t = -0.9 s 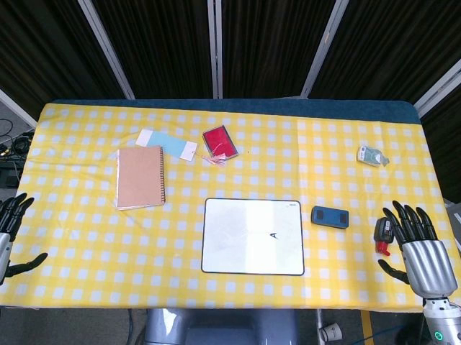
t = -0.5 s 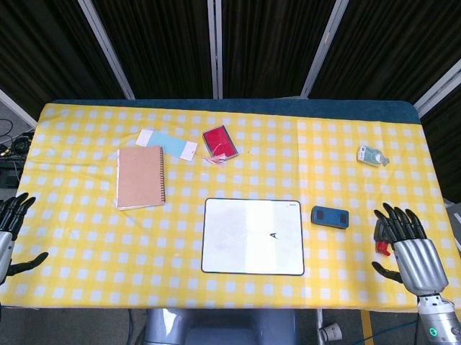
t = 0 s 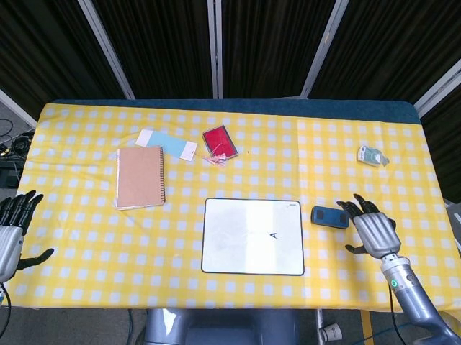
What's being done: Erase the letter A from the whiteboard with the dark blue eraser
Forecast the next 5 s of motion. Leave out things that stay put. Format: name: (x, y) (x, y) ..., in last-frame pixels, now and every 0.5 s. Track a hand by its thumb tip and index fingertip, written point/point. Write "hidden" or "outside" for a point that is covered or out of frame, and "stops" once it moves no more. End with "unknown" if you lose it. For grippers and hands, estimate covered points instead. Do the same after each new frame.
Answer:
dark blue eraser: (330, 217) (330, 217) (328, 217) (310, 221) (284, 225) (283, 227) (280, 244) (279, 238) (285, 229) (290, 244) (303, 232)
left robot hand: (53, 250)/(43, 195) (56, 249)/(47, 195) (58, 249)/(50, 196) (59, 249)/(53, 196) (58, 249)/(51, 195) (57, 249)/(49, 195) (58, 249)/(52, 196) stops
right robot hand: (346, 247)/(337, 202) (335, 238)/(327, 200) (327, 230)/(320, 200) (311, 232)/(303, 206) (287, 235)/(274, 210) (283, 237)/(269, 214) (281, 254)/(265, 232) (281, 248)/(265, 226) (286, 239)/(271, 216) (292, 254)/(275, 231) (306, 243)/(290, 219)

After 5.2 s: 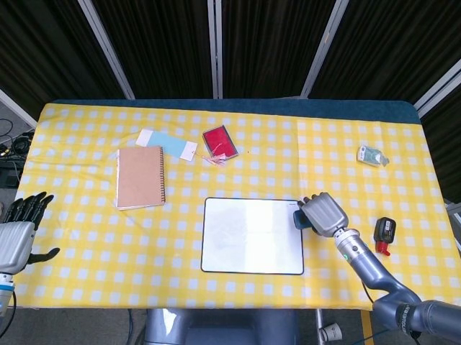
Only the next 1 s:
dark blue eraser: (311, 218) (321, 207) (321, 207)
right robot hand: (314, 229)/(299, 203) (329, 229)/(312, 188) (346, 239)/(341, 190)

